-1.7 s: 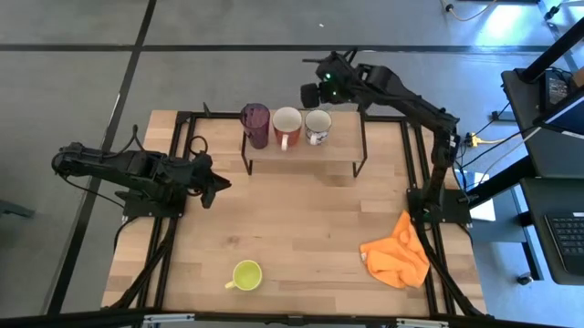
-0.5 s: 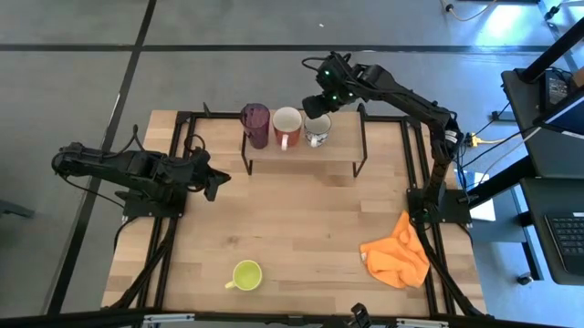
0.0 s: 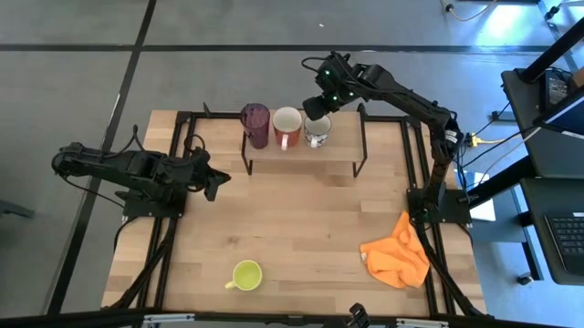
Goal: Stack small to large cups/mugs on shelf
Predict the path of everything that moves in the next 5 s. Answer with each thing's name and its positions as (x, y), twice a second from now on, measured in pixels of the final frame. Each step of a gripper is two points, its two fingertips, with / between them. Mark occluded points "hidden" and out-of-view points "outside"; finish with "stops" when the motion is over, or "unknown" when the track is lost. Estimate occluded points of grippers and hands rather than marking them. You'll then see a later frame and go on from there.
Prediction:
robot's right gripper: (314, 111)/(314, 111) (314, 111)/(314, 111) (314, 112)/(314, 112) (314, 108)/(314, 108) (301, 107)/(301, 106) (308, 133)/(308, 133) (299, 151)/(299, 151) (305, 151)/(306, 151) (308, 151)/(309, 151) (310, 147)/(310, 146) (312, 147)/(313, 147)

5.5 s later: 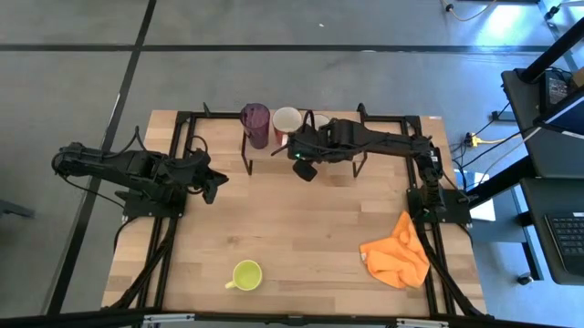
robot's left gripper: (227, 178)/(229, 180) (227, 178)/(229, 180) (227, 178)/(229, 179) (227, 177)/(229, 179) (227, 177)/(229, 179) (227, 178)/(229, 180) (222, 202)/(223, 204) (221, 237)/(222, 240) (224, 282)/(226, 286) stops
robot's right gripper: (314, 148)/(314, 148) (304, 146)/(304, 145) (310, 141)/(310, 141) (310, 144)/(310, 144) (314, 144)/(314, 143) (284, 181)/(285, 181) (288, 211)/(293, 205) (301, 233)/(306, 225) (322, 251)/(326, 243) (328, 256)/(332, 247) (329, 253)/(333, 245)

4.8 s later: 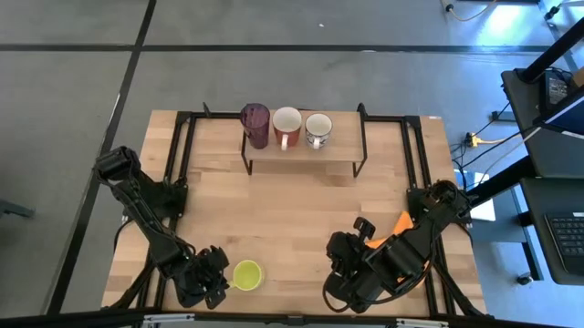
lime green mug: (246, 275) (252, 273) (258, 271) (263, 269) (268, 267) (273, 266) stops
robot's left gripper: (227, 282)/(228, 287) (236, 282)/(237, 287) (250, 282)/(250, 287) (242, 274)/(243, 279) (258, 262)/(258, 267) (256, 272)/(256, 277) (262, 284)/(261, 289) (246, 245)/(247, 250) (243, 250)/(243, 255) (255, 260)/(254, 261) (262, 273)/(262, 273)
robot's right gripper: (329, 255)/(333, 247) (331, 252)/(335, 244) (331, 252)/(335, 244) (331, 252)/(335, 244) (331, 252)/(335, 244) (331, 252)/(335, 244) (331, 253)/(336, 245) (319, 262)/(324, 254) (292, 272)/(293, 271) (298, 269)/(299, 269) (301, 276)/(301, 276)

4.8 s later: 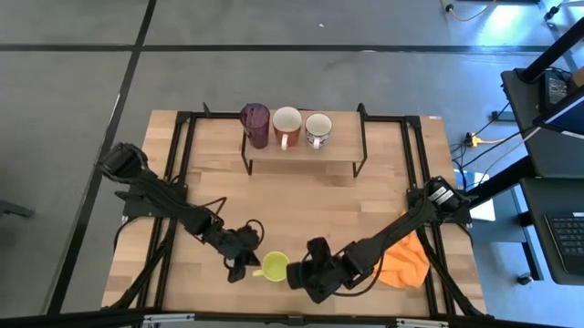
lime green mug: (274, 266) (281, 267) (285, 265) (289, 264) (292, 262) (293, 260) (295, 259) (303, 252) (316, 240) (328, 223) (338, 179)
robot's left gripper: (259, 264)/(259, 265) (269, 278)/(269, 279) (280, 280)/(280, 281) (279, 280)/(279, 282) (282, 273)/(282, 275) (285, 273)/(285, 275) (287, 271)/(287, 272) (285, 275)/(285, 277) (280, 271)/(280, 273) (270, 243)/(270, 245) (249, 225)/(249, 226)
robot's right gripper: (300, 272)/(300, 272) (297, 282)/(297, 282) (303, 274)/(303, 274) (311, 265)/(317, 263) (307, 260)/(314, 258) (308, 258)/(315, 256) (309, 257)/(316, 255) (309, 257)/(316, 255) (316, 255)/(317, 254) (338, 224)/(339, 223) (355, 174)/(356, 174)

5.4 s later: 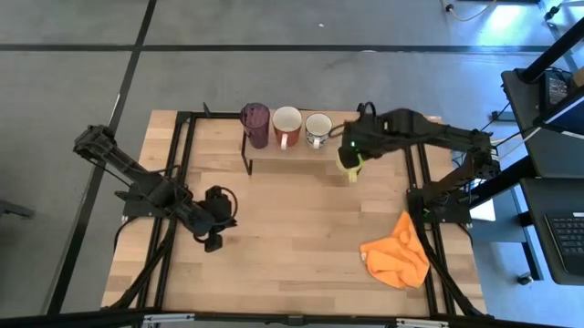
lime green mug: (349, 160) (349, 146) (350, 138) (348, 137) stops
robot's left gripper: (236, 223)/(236, 225) (239, 211)/(240, 213) (240, 206)/(241, 208) (241, 204)/(242, 206) (241, 205)/(241, 206) (240, 204)/(240, 206) (239, 204)/(240, 206) (239, 204)/(240, 206) (239, 204)/(240, 206) (263, 207)/(263, 208) (242, 225)/(241, 227)
robot's right gripper: (363, 151)/(364, 151) (359, 133)/(360, 133) (362, 127)/(363, 127) (357, 128)/(358, 128) (356, 126)/(357, 125) (356, 125)/(357, 125) (356, 126)/(358, 125) (356, 126)/(358, 124) (354, 110)/(359, 108) (358, 109)/(357, 105) (306, 238)/(305, 230)

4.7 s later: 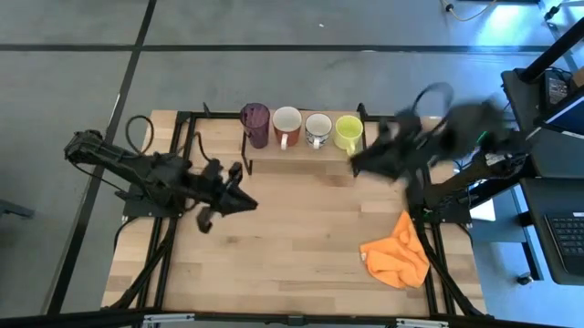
robot's left gripper: (258, 207)/(257, 209) (231, 205)/(229, 207) (215, 164)/(214, 166) (224, 169)/(224, 170) (236, 179)/(236, 181) (237, 184)/(237, 185) stops
robot's right gripper: (349, 166)/(347, 160) (320, 228)/(318, 220) (379, 180)/(376, 174) (377, 187)/(374, 182) (366, 185)/(365, 180) (364, 224)/(362, 221) (357, 208)/(357, 202) stops

